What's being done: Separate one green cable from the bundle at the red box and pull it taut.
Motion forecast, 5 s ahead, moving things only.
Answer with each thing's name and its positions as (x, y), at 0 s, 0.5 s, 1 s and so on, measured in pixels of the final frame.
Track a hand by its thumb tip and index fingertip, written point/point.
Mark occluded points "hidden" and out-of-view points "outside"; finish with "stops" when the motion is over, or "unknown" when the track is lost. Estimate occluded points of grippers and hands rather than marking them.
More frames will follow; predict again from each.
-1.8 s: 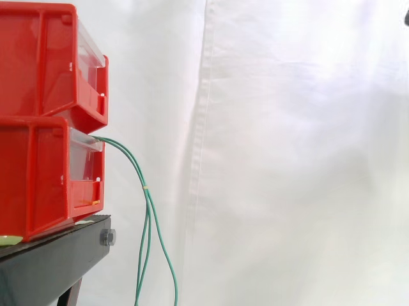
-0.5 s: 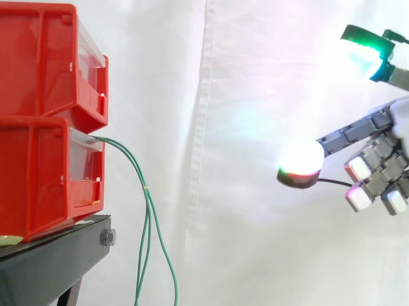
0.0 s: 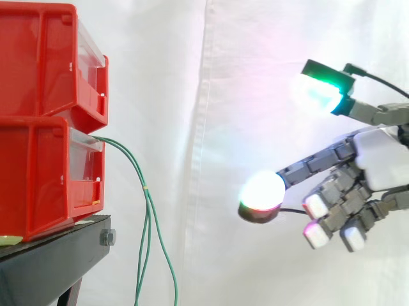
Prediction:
green cable: (153, 207) (153, 207) (153, 207) (153, 207) (153, 207) (152, 207) (152, 207) (152, 206) (151, 204) (148, 201) (146, 201)
green cable: (149, 209) (149, 209) (149, 209) (149, 209) (149, 209) (148, 209) (148, 209) (148, 208) (148, 206) (145, 203) (144, 203)
five-fingered robot hand: (309, 101)/(254, 185) (240, 124)/(189, 207) (228, 128)/(173, 214) (216, 133)/(157, 222) (204, 138)/(141, 229) (198, 130)/(132, 227) (195, 125)/(128, 223) (193, 115)/(123, 215) (190, 104)/(116, 206) (189, 97)/(108, 204) (189, 93)/(107, 207)

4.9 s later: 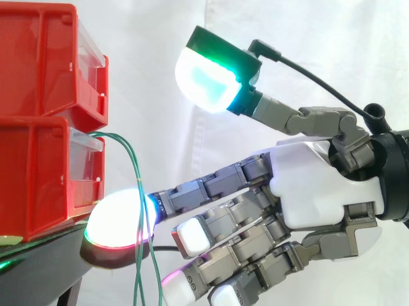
green cable: (145, 201) (150, 201) (155, 200) (166, 195) (181, 187) (198, 180) (202, 178) (209, 173) (216, 168) (220, 163) (221, 155)
green cable: (142, 203) (148, 202) (153, 202) (164, 198) (178, 191) (196, 182) (200, 180) (208, 176) (217, 171) (221, 167) (221, 159)
green cable: (141, 204) (147, 203) (152, 203) (163, 199) (177, 193) (196, 184) (199, 182) (207, 178) (215, 173) (219, 169) (220, 160)
five-fingered robot hand: (189, 93)/(105, 207) (191, 91)/(112, 206) (194, 90)/(119, 205) (198, 85)/(130, 195) (201, 79)/(144, 179) (202, 81)/(164, 162) (202, 87)/(170, 162) (206, 92)/(179, 157) (210, 96)/(188, 152) (212, 97)/(192, 147) (210, 90)/(191, 134)

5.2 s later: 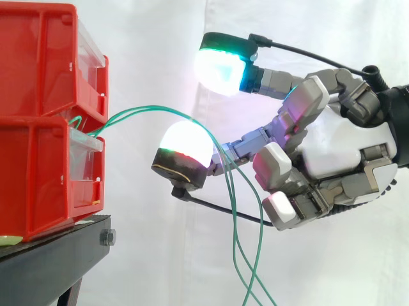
green cable: (221, 150) (224, 147) (236, 135) (238, 136) (241, 136) (243, 137) (245, 137) (246, 138) (246, 142) (248, 145) (263, 126)
green cable: (222, 154) (225, 150) (236, 139) (236, 139) (238, 140) (240, 140) (243, 139) (244, 140) (245, 142) (246, 144) (262, 126)
green cable: (220, 155) (223, 151) (234, 140) (234, 140) (236, 140) (238, 141) (241, 140) (242, 141) (242, 143) (244, 145) (260, 128)
five-fingered robot hand: (208, 85)/(190, 127) (208, 82)/(191, 122) (216, 79)/(196, 106) (215, 73)/(199, 108) (215, 80)/(200, 109) (215, 87)/(201, 109) (218, 97)/(204, 107) (221, 105)/(207, 109) (223, 109)/(208, 114) (225, 113)/(211, 118) (236, 95)/(224, 100)

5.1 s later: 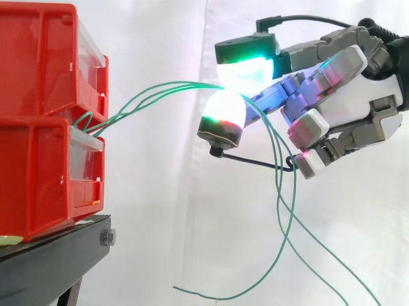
green cable: (267, 121) (271, 120) (271, 121) (274, 115) (275, 113) (275, 114) (275, 115) (275, 117) stops
green cable: (266, 121) (269, 120) (268, 120) (272, 116) (272, 112) (273, 114) (272, 115) stops
green cable: (265, 123) (267, 121) (267, 121) (271, 116) (270, 112) (271, 114) (270, 115) stops
five-fingered robot hand: (239, 90)/(228, 95) (244, 90)/(232, 94) (248, 94)/(233, 97) (243, 70)/(238, 93) (243, 80)/(240, 92) (247, 85)/(240, 94) (249, 90)/(240, 96) (249, 92)/(240, 98) (248, 94)/(239, 99) (249, 81)/(240, 99) (247, 89)/(240, 100)

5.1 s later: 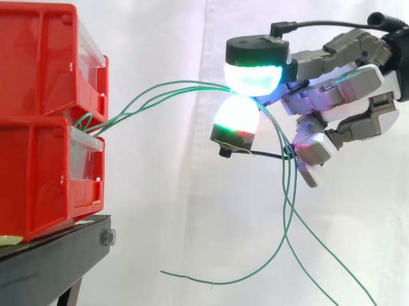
green cable: (274, 119) (274, 119) (273, 119) (273, 119) (273, 119) (272, 116) (273, 116) (275, 116) (275, 120) (276, 119) (278, 104)
green cable: (271, 118) (272, 119) (271, 118) (271, 118) (259, 129) (193, 180) (168, 201) stops
green cable: (270, 118) (270, 119) (270, 118) (270, 118) (256, 129) (185, 183) (156, 204) stops
five-fingered robot hand: (247, 91)/(240, 100) (251, 97)/(239, 100) (240, 77)/(239, 99) (245, 88)/(239, 100) (249, 95)/(240, 100) (245, 88)/(243, 99) (244, 87)/(244, 98) (246, 90)/(243, 99) (249, 98)/(245, 105) (252, 101)/(247, 109) (252, 83)/(247, 91)

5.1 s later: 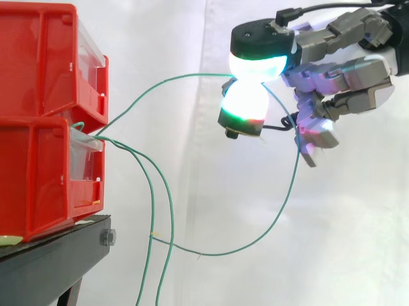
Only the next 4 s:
green cable: (278, 101) (297, 87) (296, 82) (295, 77) (291, 73) (288, 78) (285, 84) (282, 87) (280, 89)
five-fingered robot hand: (252, 78)/(247, 86) (286, 80)/(282, 88) (303, 78)/(298, 86) (320, 76)/(313, 84) (324, 75)/(316, 83) (321, 82)/(311, 90) (320, 90)/(309, 99) (320, 96)/(308, 106) (321, 101)/(307, 112)

